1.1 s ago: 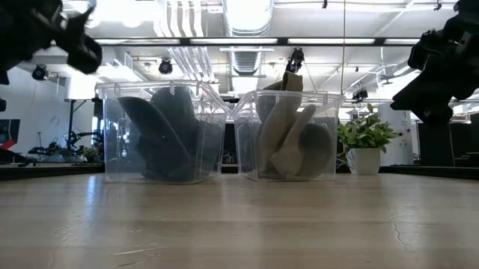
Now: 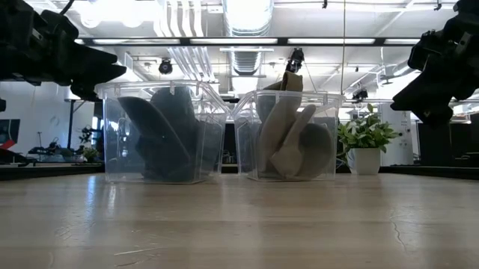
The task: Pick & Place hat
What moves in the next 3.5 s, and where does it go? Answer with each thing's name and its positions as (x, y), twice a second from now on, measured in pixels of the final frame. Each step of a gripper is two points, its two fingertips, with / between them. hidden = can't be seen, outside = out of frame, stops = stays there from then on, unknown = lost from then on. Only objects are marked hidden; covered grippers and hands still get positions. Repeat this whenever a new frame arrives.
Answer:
robot's right gripper: (393, 102)/(392, 106) (393, 101)/(392, 106) (393, 23)/(388, 28) (396, 51)/(390, 54) (395, 55)/(389, 59) stops

